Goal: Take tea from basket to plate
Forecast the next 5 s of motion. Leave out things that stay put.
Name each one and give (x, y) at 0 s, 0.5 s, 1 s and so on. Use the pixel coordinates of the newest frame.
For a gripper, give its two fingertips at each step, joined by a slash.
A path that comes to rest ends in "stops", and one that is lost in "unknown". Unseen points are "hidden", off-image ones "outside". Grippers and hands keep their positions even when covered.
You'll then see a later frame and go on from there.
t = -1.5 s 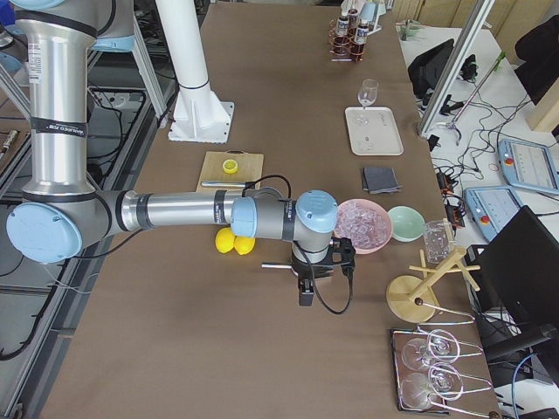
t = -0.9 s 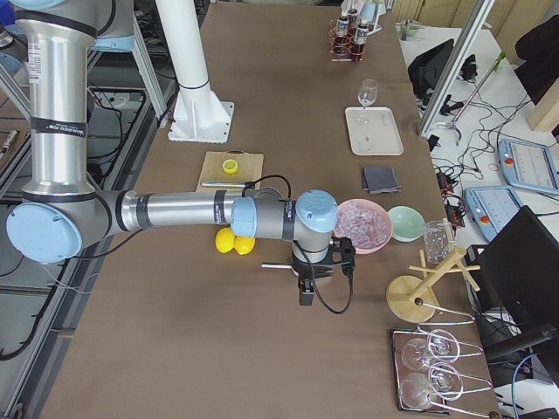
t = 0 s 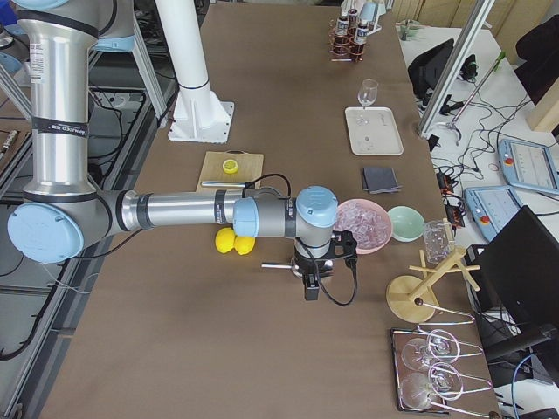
copper wire basket: (347, 37) (347, 37) (346, 36) (348, 35) (350, 35) (352, 34) (348, 40) (342, 48) (333, 57) (322, 70) (308, 84)
tea bottle: (359, 40) (359, 40) (358, 39) (360, 39) (361, 39) (363, 39) (360, 48) (354, 58) (348, 67) (338, 78) (326, 91)
tea bottle: (341, 33) (341, 33) (340, 32) (341, 31) (344, 30) (346, 29) (341, 35) (335, 44) (327, 54) (316, 66) (302, 81)
tea bottle: (351, 26) (351, 26) (350, 25) (353, 24) (357, 23) (360, 22) (357, 29) (352, 37) (344, 46) (333, 58) (318, 71)
robot's left gripper: outside outside outside outside outside outside outside (360, 5)/(355, 6) (352, 13)/(347, 14) (330, 28)/(325, 28) (315, 39)/(310, 40)
robot's right gripper: (305, 266)/(309, 296) (304, 267)/(308, 297) (304, 267)/(308, 297) (304, 267)/(308, 297) (305, 266)/(308, 296) (304, 267)/(307, 297) (304, 264)/(308, 295) (321, 247)/(331, 275) (334, 212)/(352, 235) (343, 167)/(366, 185) (342, 137)/(363, 154)

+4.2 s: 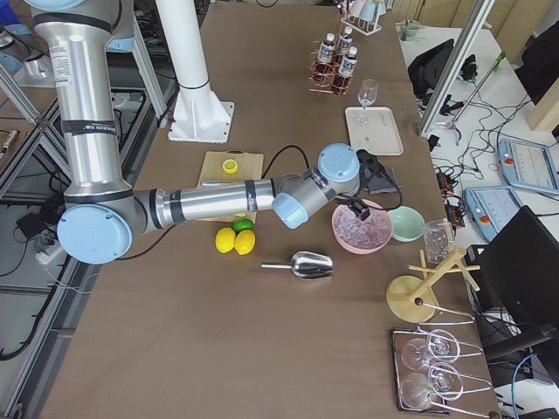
copper wire basket: (330, 61) (316, 75) (302, 89) (293, 100) (293, 104) (293, 107) stops
tea bottle: (345, 71) (333, 84) (321, 96) (312, 107) (311, 110) stops
tea bottle: (324, 58) (310, 72) (296, 87) (286, 99) (286, 102) (286, 104) hidden hidden hidden hidden hidden
tea bottle: (341, 50) (327, 63) (312, 77) (302, 87) (303, 90) stops
robot's left gripper: (346, 18)/(340, 19) (323, 32)/(317, 33) (309, 45)/(304, 45) (299, 56)/(293, 56) (297, 60)/(292, 61) (295, 64)/(290, 64) stops
robot's right gripper: (338, 194)/(358, 215) (345, 153)/(367, 171) (337, 124)/(356, 140) (332, 103)/(349, 118) (324, 99)/(341, 114) (319, 90)/(336, 105) (312, 85)/(329, 98) (303, 86)/(321, 98) (303, 89)/(320, 100) (305, 91)/(321, 102) (308, 93)/(322, 102)

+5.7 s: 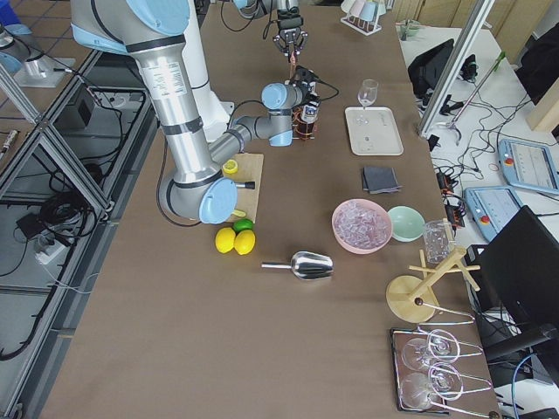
copper wire basket: (293, 108) (293, 108) (293, 108) (293, 108) (295, 103) (299, 96) (303, 88) (313, 71) (323, 53) (333, 37) (339, 36)
tea bottle: (308, 112) (307, 106) (312, 100) (316, 93) (332, 90) (353, 87) (373, 85) (376, 98) (380, 111) (382, 123) (381, 124)
tea bottle: hidden hidden hidden hidden hidden hidden (295, 86) (305, 68) (316, 49) (326, 32) (332, 32)
tea bottle: (304, 94) (304, 94) (304, 94) (304, 94) (307, 89) (311, 83) (315, 76) (322, 59) (330, 43) (338, 27) (346, 27)
robot's left gripper: (294, 65)/(289, 66) (294, 65)/(289, 66) (294, 65)/(289, 66) (294, 65)/(289, 66) (295, 64)/(290, 65) (300, 58)/(295, 59) (312, 44)/(307, 45) (329, 23)/(324, 24) (337, 4)/(333, 5) outside outside
robot's right gripper: (311, 95)/(319, 99) (308, 87)/(314, 91) (311, 76)/(317, 80) (322, 70)/(328, 74) (330, 64)/(336, 68) (356, 63)/(362, 67) (383, 59)/(389, 63) (395, 72)/(401, 76) (394, 88)/(400, 92) (390, 102)/(395, 106) (387, 101)/(393, 106)

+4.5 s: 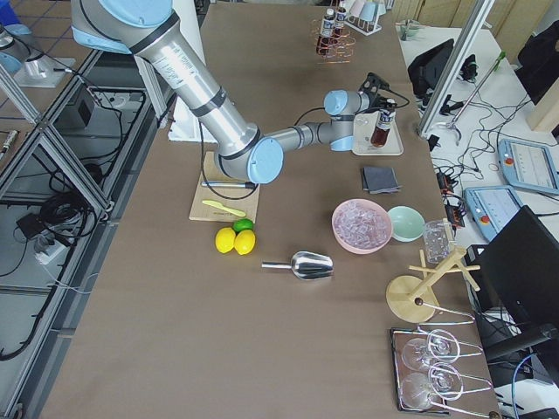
copper wire basket: (333, 37) (339, 36) (344, 35) (348, 36) stops
tea bottle: (326, 32) (331, 32) (337, 32) (341, 33) stops
tea bottle: (337, 27) (345, 27) (353, 27) (357, 31) stops
robot's right gripper: (390, 101)/(396, 105) (387, 101)/(393, 106) (385, 102)/(391, 106) (385, 102)/(391, 107) (380, 97)/(394, 109) (385, 91)/(400, 102) (386, 77)/(402, 88) (382, 106)/(398, 120) (371, 126)/(385, 140) (362, 175)/(373, 194) (336, 206)/(336, 232)

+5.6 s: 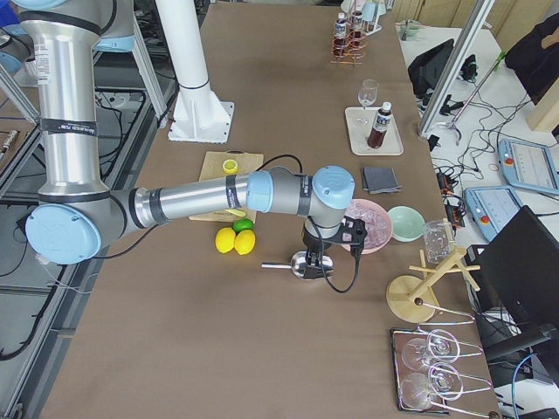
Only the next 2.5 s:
robot's right gripper: (313, 245)/(309, 274) (316, 244)/(315, 273) (311, 255)/(312, 285) (313, 255)/(312, 286) (309, 258)/(307, 289) (306, 265)/(301, 297)

